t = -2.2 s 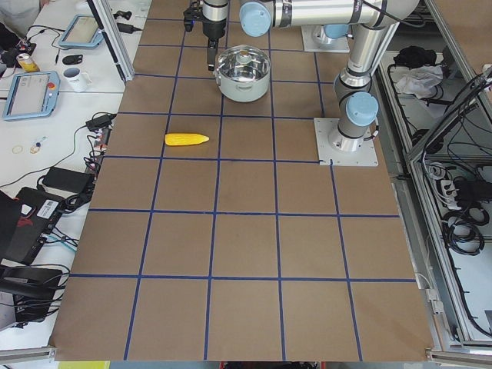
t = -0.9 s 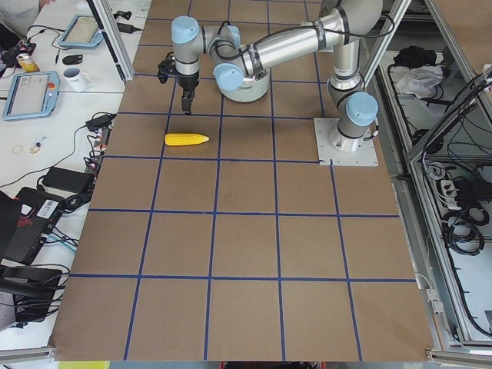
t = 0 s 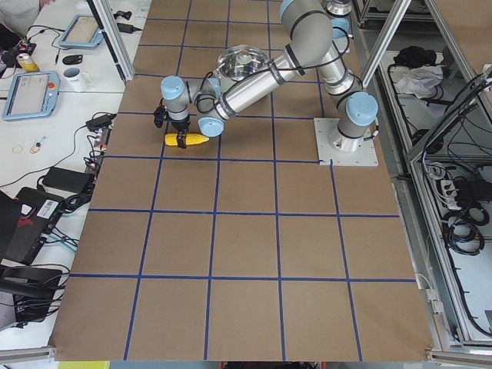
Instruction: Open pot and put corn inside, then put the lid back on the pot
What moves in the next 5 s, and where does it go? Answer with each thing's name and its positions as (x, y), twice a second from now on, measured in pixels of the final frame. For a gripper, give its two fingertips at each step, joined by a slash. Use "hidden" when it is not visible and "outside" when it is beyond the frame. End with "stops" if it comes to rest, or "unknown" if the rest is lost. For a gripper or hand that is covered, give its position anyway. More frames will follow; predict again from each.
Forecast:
yellow corn cob: (186, 139) (188, 129) (189, 118) (191, 109) (194, 104) (196, 100) (197, 94) (205, 85) (222, 73) (239, 61) (244, 59)
glass pot lid: (243, 62) (243, 62) (243, 62) (243, 62) (243, 62) (243, 62) (239, 51) (233, 38) (225, 22) (218, 6) (216, 3)
left gripper: (182, 148)/(183, 137) (184, 136)/(185, 126) (187, 125)/(188, 116) (189, 115)/(190, 107) (192, 111)/(192, 103) (194, 107)/(195, 98) (196, 100)/(196, 92) (204, 91)/(204, 83) (221, 78)/(221, 71) (238, 66)/(237, 59) (244, 65)/(243, 58)
right gripper: outside outside outside (237, 45)/(237, 38) (240, 52)/(240, 45) (243, 59)/(243, 53) (239, 49)/(239, 44) (236, 42)/(236, 38) outside outside outside

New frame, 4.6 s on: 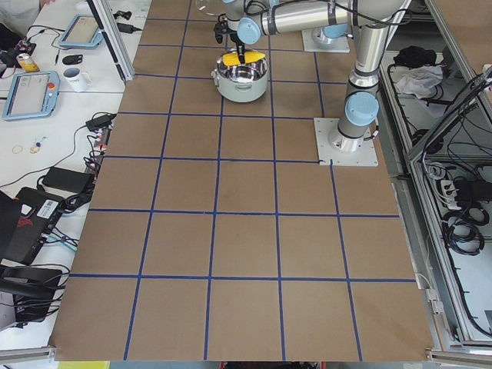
yellow corn cob: (243, 58) (245, 60) (245, 63) (244, 70) (242, 75) stops
glass pot lid: (216, 2) (216, 3) (217, 4) (217, 7) (218, 10) (227, 29) (235, 48) (240, 56) (242, 59) stops
left gripper: (242, 63)/(241, 56) (244, 66)/(243, 58) (243, 68)/(242, 60) (235, 68)/(235, 60) (228, 68)/(228, 60) (220, 67)/(220, 59) (212, 66)/(212, 57) (211, 65)/(212, 56) (215, 64)/(216, 56) stops
right gripper: outside outside outside outside (218, 8)/(218, 4) (227, 27)/(227, 22) (235, 46)/(235, 41) (240, 54)/(240, 50) (243, 58)/(243, 52) stops

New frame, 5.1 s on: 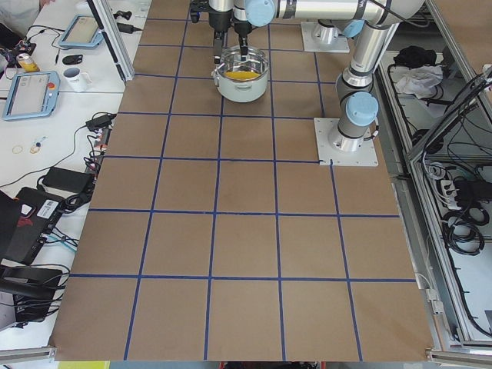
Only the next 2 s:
right gripper: (244, 60)/(244, 54) (244, 61)/(244, 53) (243, 61)/(243, 53) (235, 54)/(235, 46) (227, 47)/(227, 39)

